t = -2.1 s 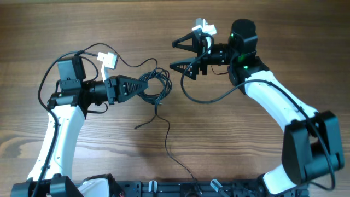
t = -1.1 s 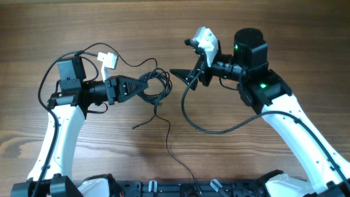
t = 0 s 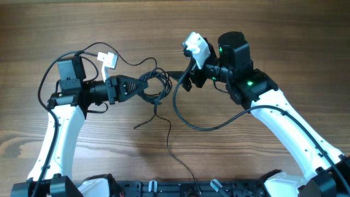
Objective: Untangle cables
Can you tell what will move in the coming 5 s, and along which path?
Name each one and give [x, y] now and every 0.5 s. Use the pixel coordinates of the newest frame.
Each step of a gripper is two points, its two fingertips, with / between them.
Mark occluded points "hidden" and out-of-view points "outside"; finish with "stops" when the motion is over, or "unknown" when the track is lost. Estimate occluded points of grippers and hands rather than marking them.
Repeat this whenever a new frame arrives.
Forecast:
tangled black cable bundle: [156, 88] [161, 91] [163, 92] [164, 93] [165, 92] [164, 90] [164, 88] [167, 90] [164, 88] [164, 87] [166, 82]
robot's left gripper: [147, 84]/[147, 84] [148, 84]/[148, 84] [156, 87]/[156, 87] [156, 88]/[156, 88] [159, 90]/[159, 90] [159, 89]/[159, 89] [159, 86]/[159, 86] [161, 90]/[161, 90] [156, 87]/[156, 87] stops
robot's right gripper: [169, 73]/[185, 49] [170, 77]/[185, 50] [172, 79]/[187, 53] [173, 78]/[189, 51] [169, 74]/[184, 47] [160, 68]/[176, 47] [173, 60]/[188, 46] [210, 38]/[230, 34] [197, 48]/[210, 39] [171, 64]/[184, 51] [165, 65]/[180, 57]

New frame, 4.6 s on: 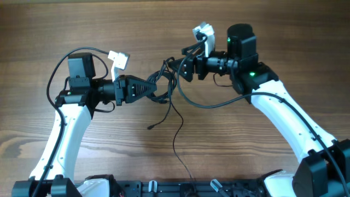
tangled black cable bundle: [164, 87] [167, 80] [169, 74] [169, 69] [165, 70] [161, 70] [154, 62] [154, 66] [157, 66] [160, 67] [155, 65]
robot's left gripper: [156, 87]/[156, 87] [157, 85]/[157, 85] [168, 70]/[168, 70] [170, 64]/[170, 64] [171, 75]/[171, 75] [151, 64]/[151, 64] [146, 57]/[146, 57] [145, 64]/[145, 64] [150, 66]/[150, 67] [155, 69]/[155, 69] [145, 65]/[145, 65]
robot's right gripper: [168, 65]/[181, 52] [163, 64]/[178, 56] [162, 42]/[179, 33] [178, 40]/[194, 35] [170, 54]/[181, 47] [167, 63]/[167, 63] [185, 43]/[185, 43] [238, 43]/[250, 49] [189, 51]/[191, 54] [173, 48]/[175, 53] [170, 49]/[171, 53]

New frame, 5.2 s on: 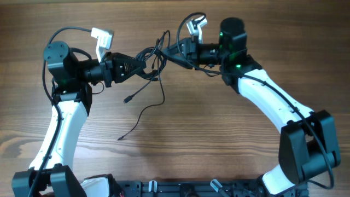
tangled black cable bundle: [154, 65] [157, 66] [169, 70] [166, 68] [162, 69] [159, 70] [156, 68] [155, 67] [154, 68] [158, 67] [165, 65]
robot's left gripper: [145, 65]/[145, 65] [151, 67]/[151, 67] [164, 69]/[164, 69] [158, 67]/[158, 67] [154, 68]/[154, 68] [154, 68]/[154, 68] [147, 65]/[147, 65] [147, 65]/[147, 65] [147, 66]/[147, 66] [154, 63]/[154, 63] [158, 65]/[158, 65]
robot's right gripper: [163, 53]/[164, 56] [161, 44]/[161, 44] [187, 29]/[187, 29] [194, 44]/[203, 51] [186, 53]/[189, 54] [170, 53]/[175, 56] [178, 47]/[181, 46] [165, 56]/[168, 59] [160, 52]/[160, 52] [179, 42]/[179, 42] [219, 42]/[219, 42]

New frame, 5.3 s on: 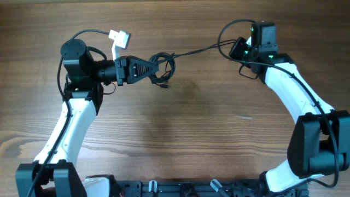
tangled black cable bundle: [166, 67] [166, 67] [179, 77] [197, 90] [198, 79] [203, 62] [208, 62] [205, 64] [204, 66] [197, 64] [180, 58]
robot's left gripper: [157, 68]/[157, 68] [156, 69]/[156, 69] [166, 74]/[166, 74] [189, 89]/[188, 89] [182, 81]/[182, 83] [174, 68]/[175, 64] [195, 69]/[198, 58] [192, 64]/[194, 55] [196, 62]/[197, 59] [189, 61]/[189, 61] [176, 52]/[176, 52]
robot's right gripper: [235, 49]/[238, 50] [218, 70]/[237, 76] [213, 61]/[228, 44] [195, 85]/[199, 68] [192, 75]/[192, 74] [208, 53]/[209, 53] [210, 54]/[210, 55] [204, 57]/[204, 58] [202, 59]/[202, 59] [194, 62]/[209, 69] [179, 70]/[197, 65]

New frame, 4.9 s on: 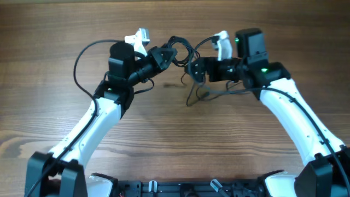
tangled black cable bundle: [184, 59] [163, 54] [171, 62] [171, 62] [172, 69] [170, 76] [173, 82] [179, 87] [180, 87] [183, 87] [185, 90]
robot's left gripper: [176, 51]/[176, 51] [152, 47]/[152, 47] [163, 56]/[163, 56] [170, 59]/[170, 59] [182, 73]/[182, 73] [156, 72]/[156, 72] [172, 83]/[172, 83] [168, 73]/[166, 82] [154, 57]/[154, 61] [163, 69]/[168, 67] [169, 79]/[179, 81]
robot's right gripper: [184, 70]/[203, 67] [181, 70]/[182, 70] [169, 73]/[169, 73] [176, 66]/[176, 66] [172, 62]/[178, 61] [187, 74]/[196, 66] [177, 79]/[180, 66] [177, 80]/[177, 79] [182, 81]/[182, 80] [188, 79]/[188, 79] [189, 86]/[190, 86]

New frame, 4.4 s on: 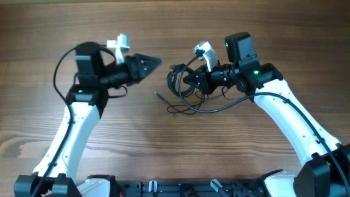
tangled black cable bundle: [182, 86] [184, 89] [187, 92] [188, 93] [188, 92] [188, 92] [188, 94] [188, 95] [177, 90] [167, 85] [169, 90]
robot's left gripper: [158, 66]/[162, 63] [169, 77]/[177, 78] [167, 76]/[177, 78] [170, 73]/[181, 76] [167, 72]/[181, 76] [165, 72]/[180, 76] [165, 75]/[180, 79] [171, 80]/[177, 81] [176, 82]/[176, 82] [149, 74]/[149, 74] [160, 82]/[160, 82]
robot's right gripper: [185, 79]/[186, 79] [189, 87]/[189, 86] [191, 85]/[192, 85] [192, 85]/[192, 85] [192, 85]/[193, 84] [191, 85]/[192, 85] [189, 87]/[190, 87] [185, 88]/[186, 88] [184, 87]/[185, 87] [189, 84]/[201, 78] [178, 76]/[185, 67]

